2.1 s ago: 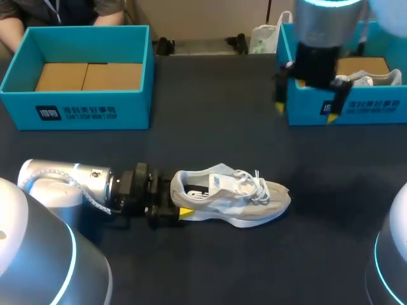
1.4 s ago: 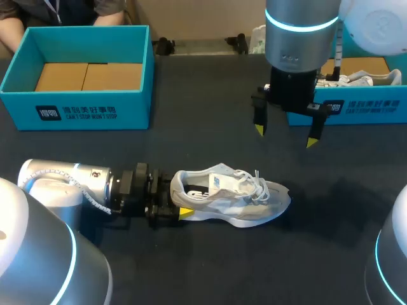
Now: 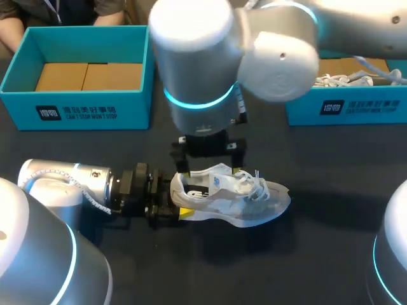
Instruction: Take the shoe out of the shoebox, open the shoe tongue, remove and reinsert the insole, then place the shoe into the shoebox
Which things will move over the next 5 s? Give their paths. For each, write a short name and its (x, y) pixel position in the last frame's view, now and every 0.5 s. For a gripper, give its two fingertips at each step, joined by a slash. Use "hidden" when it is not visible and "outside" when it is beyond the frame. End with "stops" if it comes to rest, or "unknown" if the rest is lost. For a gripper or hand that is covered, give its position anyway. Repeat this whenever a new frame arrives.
robot's right gripper: (191, 176)/(231, 172) (185, 185)/(222, 177) (194, 189)/(228, 179) (202, 189)/(235, 178) (212, 191)/(244, 181) (224, 189)/(257, 181) (239, 185)/(249, 183) (251, 182)/(253, 182) (260, 181)/(261, 182) (273, 188)/(274, 188) (272, 189)/(273, 189)

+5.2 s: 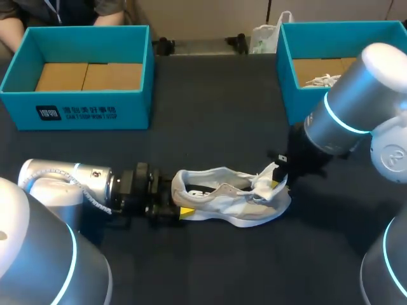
robot's right gripper: (274, 187)/(275, 187) (285, 190)/(294, 194) (292, 169)/(309, 175) (269, 152)/(284, 153) (247, 157)/(247, 157) (230, 158)/(230, 158) (213, 167)/(213, 167) (209, 176)/(209, 176) (195, 178)/(195, 178) (199, 186)/(199, 186) (202, 185)/(202, 185)

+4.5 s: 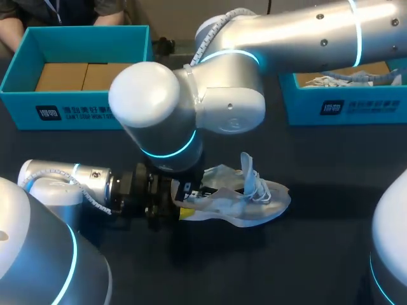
robot's right gripper: (199, 186)/(199, 186) (202, 185)/(202, 185) (210, 192)/(210, 192) (222, 193)/(222, 193) (225, 195)/(225, 186) (224, 203)/(225, 191) (223, 210)/(223, 199) (223, 207)/(224, 205) (226, 202)/(226, 201) (229, 193)/(229, 192) (224, 187)/(223, 186)

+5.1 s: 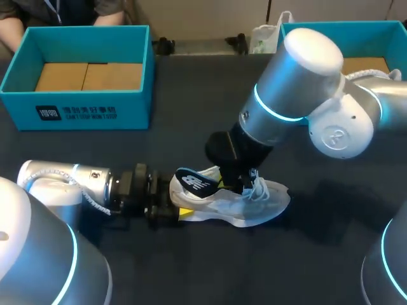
black insole: (225, 193) (219, 191) (210, 191) stops
robot's right gripper: (222, 187)/(222, 187) (215, 183)/(215, 183) (205, 183)/(205, 183) (202, 183)/(196, 172) (207, 185)/(197, 163) (202, 184)/(196, 163) (201, 183)/(197, 167) (194, 185)/(192, 176) (193, 190)/(190, 180) (195, 193)/(193, 186) (189, 192)/(188, 188)

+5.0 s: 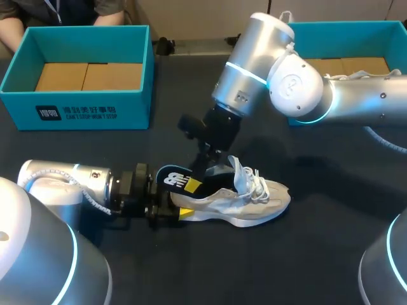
black insole: (208, 188) (202, 181) (197, 175) (187, 152) (192, 136) (191, 112) (198, 108) (220, 105) (236, 108) (250, 113) (263, 117)
robot's right gripper: (189, 192)/(188, 188) (182, 182)/(182, 182) (175, 171)/(175, 171) (160, 142)/(159, 142) (173, 130)/(173, 130) (170, 104)/(170, 103) (179, 102)/(179, 101) (200, 86)/(200, 85) (213, 86)/(213, 86) (233, 89)/(233, 88) (248, 98)/(247, 97)

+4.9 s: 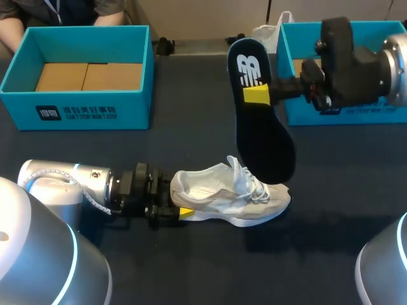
black insole: (261, 116) (270, 121) (273, 123) stops
robot's left gripper: (194, 186)/(194, 210) (194, 186)/(194, 210) (192, 185)/(191, 212) (177, 182)/(177, 210) (174, 179)/(173, 207) (173, 177)/(173, 204) (173, 171)/(170, 196) (173, 165)/(173, 192) (179, 164)/(180, 193) (194, 158)/(194, 188) (208, 161)/(209, 183)
robot's right gripper: (244, 96)/(244, 96) (257, 102)/(257, 101) stops

